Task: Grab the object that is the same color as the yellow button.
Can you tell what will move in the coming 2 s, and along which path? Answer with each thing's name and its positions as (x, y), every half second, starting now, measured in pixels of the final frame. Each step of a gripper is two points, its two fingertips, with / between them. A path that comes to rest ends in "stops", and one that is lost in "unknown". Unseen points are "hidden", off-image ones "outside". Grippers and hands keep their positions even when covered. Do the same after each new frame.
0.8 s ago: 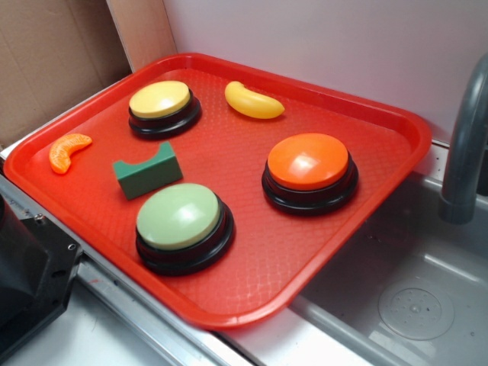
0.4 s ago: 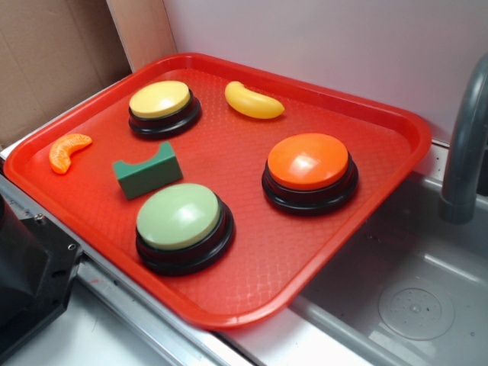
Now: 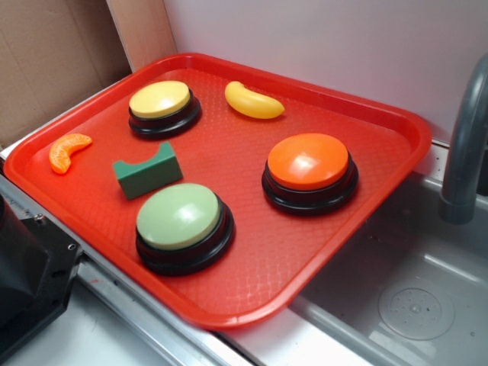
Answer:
robot's right gripper: outside (147, 1)/outside (192, 50)/(256, 41) (210, 94)/(263, 84) (248, 109)/(292, 100)

